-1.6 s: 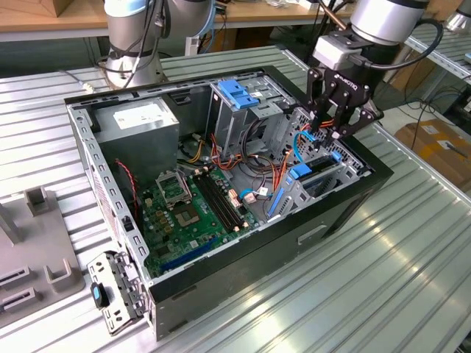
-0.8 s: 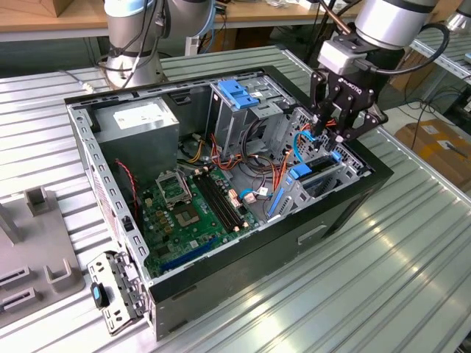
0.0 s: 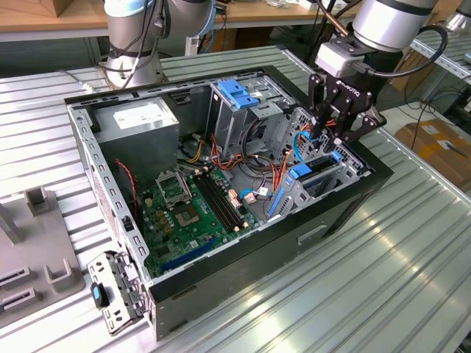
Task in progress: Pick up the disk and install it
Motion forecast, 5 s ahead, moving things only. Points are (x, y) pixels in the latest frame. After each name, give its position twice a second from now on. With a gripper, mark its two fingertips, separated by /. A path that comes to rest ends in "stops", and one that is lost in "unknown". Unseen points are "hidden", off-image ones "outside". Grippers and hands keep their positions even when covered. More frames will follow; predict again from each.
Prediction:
gripper: (316, 136)/(330, 148) (316, 138)/(329, 150) (316, 138)/(329, 150) (321, 143)/(323, 145) (321, 143)/(323, 145) (321, 143)/(324, 146) (322, 144)/(325, 146) (321, 147)/(323, 150) stops

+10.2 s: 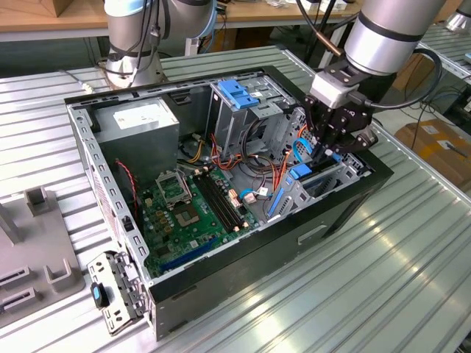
gripper: (318, 155)/(321, 157) (318, 155)/(321, 158) (318, 156)/(320, 158) (317, 155)/(321, 158) (312, 151)/(326, 162) (315, 146)/(329, 158) (316, 144)/(330, 156) stops

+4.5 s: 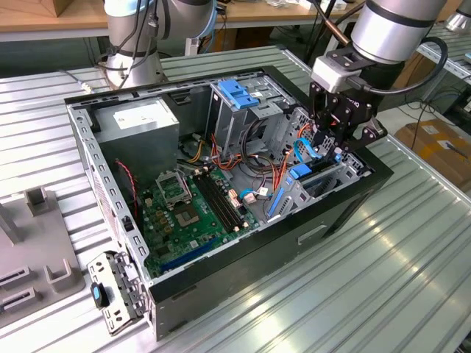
gripper: (318, 144)/(331, 156) (318, 144)/(330, 156) (318, 144)/(330, 157) (319, 144)/(331, 156) (319, 143)/(332, 156) (319, 143)/(332, 156) (321, 143)/(334, 155) (324, 142)/(337, 154) (328, 140)/(340, 152) stops

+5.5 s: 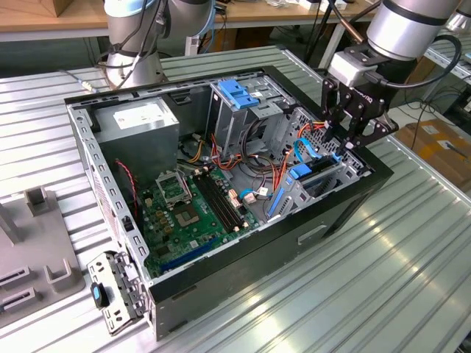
gripper: (329, 139)/(341, 151) (329, 138)/(342, 150) (332, 132)/(345, 144) (333, 131)/(346, 143) (333, 131)/(346, 143) (333, 131)/(347, 142) (332, 131)/(347, 141) stops

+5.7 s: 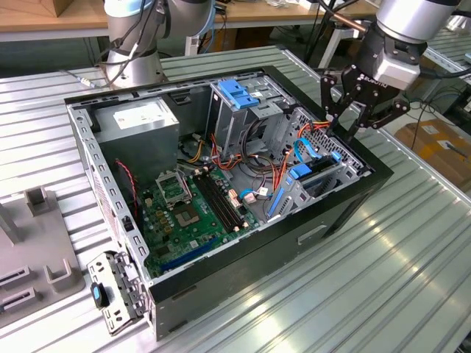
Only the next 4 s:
gripper: (330, 129)/(348, 136) (331, 125)/(348, 131) (332, 122)/(349, 128) (332, 122)/(349, 127) (334, 122)/(351, 125) (334, 121)/(351, 124) (334, 120)/(350, 123) (333, 119)/(349, 121) (330, 117)/(346, 119)

